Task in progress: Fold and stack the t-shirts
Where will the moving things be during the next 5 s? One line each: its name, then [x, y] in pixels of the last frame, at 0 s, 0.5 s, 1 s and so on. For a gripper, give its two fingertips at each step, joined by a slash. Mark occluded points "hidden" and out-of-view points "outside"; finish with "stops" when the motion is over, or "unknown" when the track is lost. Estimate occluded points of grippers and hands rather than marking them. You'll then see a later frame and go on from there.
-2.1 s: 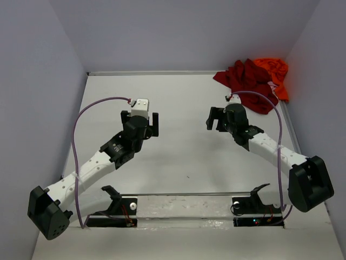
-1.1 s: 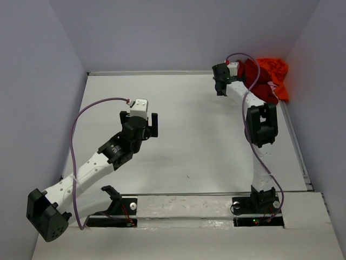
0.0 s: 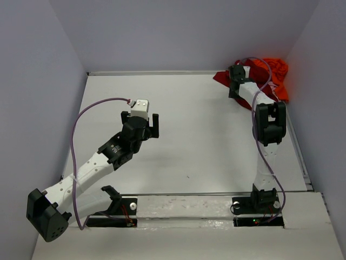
dark red t-shirt: [249, 85] [249, 85] [244, 86] [216, 93] [193, 111] [207, 127] [207, 127] [207, 127] [207, 126] [206, 123] [199, 121]
right gripper: [230, 97]/[245, 93] [227, 95]/[243, 92] [233, 89]/[237, 89] [220, 70]/[223, 71] [209, 72]/[212, 75] [216, 108]/[222, 108] [215, 123]/[228, 124] [212, 133]/[222, 134] [215, 131]/[220, 132] [212, 118]/[215, 119] [195, 109]/[204, 110]

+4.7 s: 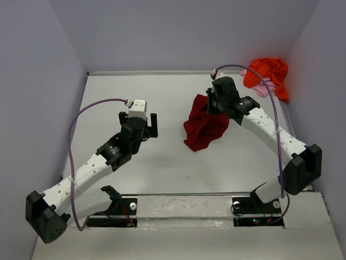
dark red t-shirt: [206, 122] [194, 121] [193, 120] [192, 118] [192, 118] [192, 118] [192, 118] [195, 115] [199, 110] [197, 111] [187, 113]
left gripper: [122, 113]/[154, 114] [122, 113]/[153, 114] [122, 113]/[153, 114] [122, 113]/[154, 114] [123, 113]/[154, 114] [123, 113]/[154, 114] [123, 113]/[154, 114] [123, 113]/[154, 114] [123, 113]/[154, 114] [120, 113]/[151, 114] [113, 113]/[145, 112]
right gripper: [208, 109]/[211, 110] [187, 109]/[200, 109] [189, 115]/[202, 114] [191, 116]/[204, 114] [192, 113]/[204, 112] [190, 112]/[202, 111] [193, 112]/[199, 112] [196, 93]/[199, 95] [203, 72]/[205, 75] [189, 75]/[191, 78] [159, 83]/[161, 85]

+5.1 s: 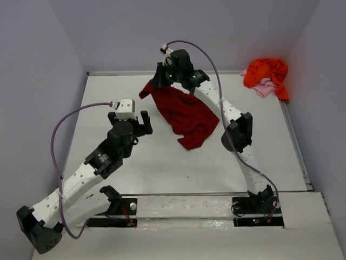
dark red t-shirt: [184, 113] [183, 116] [183, 116] [183, 116] [183, 116] [181, 116] [177, 118] [169, 122] stops
right gripper: [152, 83]/[155, 85] [167, 102]/[178, 102] [187, 114]/[200, 113] [195, 117]/[205, 116] [197, 117]/[202, 116] [171, 123]/[174, 124] [144, 138]/[147, 140] [127, 159]/[130, 162] [147, 143]/[156, 157] [167, 144]/[175, 150] [179, 133]/[183, 135]

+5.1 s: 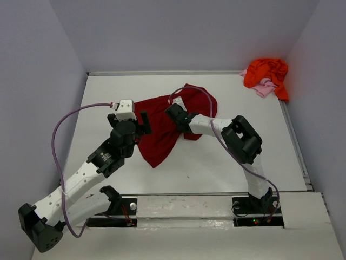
dark red t-shirt: [170, 121] [169, 115] [169, 115] [171, 114] [171, 114] [171, 114] [171, 114] [171, 113] [171, 111] [174, 110] [176, 109]
left gripper: [111, 114]/[143, 112] [119, 115]/[150, 114] [134, 122]/[159, 118] [145, 142]/[170, 139] [153, 150]/[171, 149] [159, 152]/[170, 152] [160, 152]/[166, 152] [159, 149]/[162, 149] [150, 141]/[153, 141] [142, 134]/[146, 134] [131, 127]/[134, 127]
right gripper: [180, 131]/[184, 132] [175, 119]/[180, 120] [176, 121]/[184, 121] [183, 121]/[193, 120] [185, 122]/[197, 120] [186, 124]/[197, 122] [187, 129]/[198, 127] [188, 130]/[194, 129] [196, 128]/[199, 129] [214, 129]/[217, 129] [223, 120]/[226, 120]

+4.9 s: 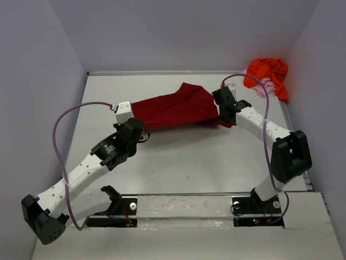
dark red t-shirt: [176, 109] [176, 109] [169, 107] [165, 111] [164, 112] [164, 112] [163, 112] [163, 110] [165, 110] [167, 112] [168, 113]
left gripper: [131, 127]/[134, 127] [134, 129]/[137, 129] [130, 90]/[134, 90] stops
right gripper: [224, 122]/[228, 122] [212, 111]/[216, 111] [213, 115]/[216, 115] [209, 135]/[221, 133] [203, 136]/[214, 135] [195, 131]/[205, 132] [193, 133]/[196, 134] [202, 111]/[204, 114] [211, 104]/[212, 107] [211, 115]/[214, 117] [206, 124]/[212, 124]

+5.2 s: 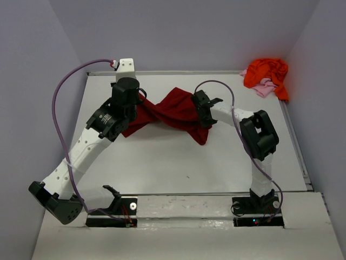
dark red t-shirt: [168, 113] [168, 113] [168, 113] [169, 112] [167, 113] [174, 119] [189, 131] [182, 120] [178, 115] [184, 124] [176, 127]
left gripper: [134, 92]/[137, 92] [134, 92]/[137, 92] [134, 92]/[137, 92] [133, 93]/[136, 93] [114, 91]/[117, 92] [93, 91]/[96, 93] [100, 74]/[103, 75] [119, 64]/[122, 66] [109, 76]/[112, 78] [82, 92]/[84, 94] [74, 48]/[77, 50]
right gripper: [203, 126]/[211, 125] [202, 125]/[210, 124] [202, 125]/[206, 125] [206, 116]/[209, 117] [232, 101]/[233, 103] [270, 87]/[271, 91] [259, 55]/[259, 59] [232, 47]/[232, 51] [250, 63]/[250, 67] [287, 78]/[286, 81] [284, 21]/[282, 25]

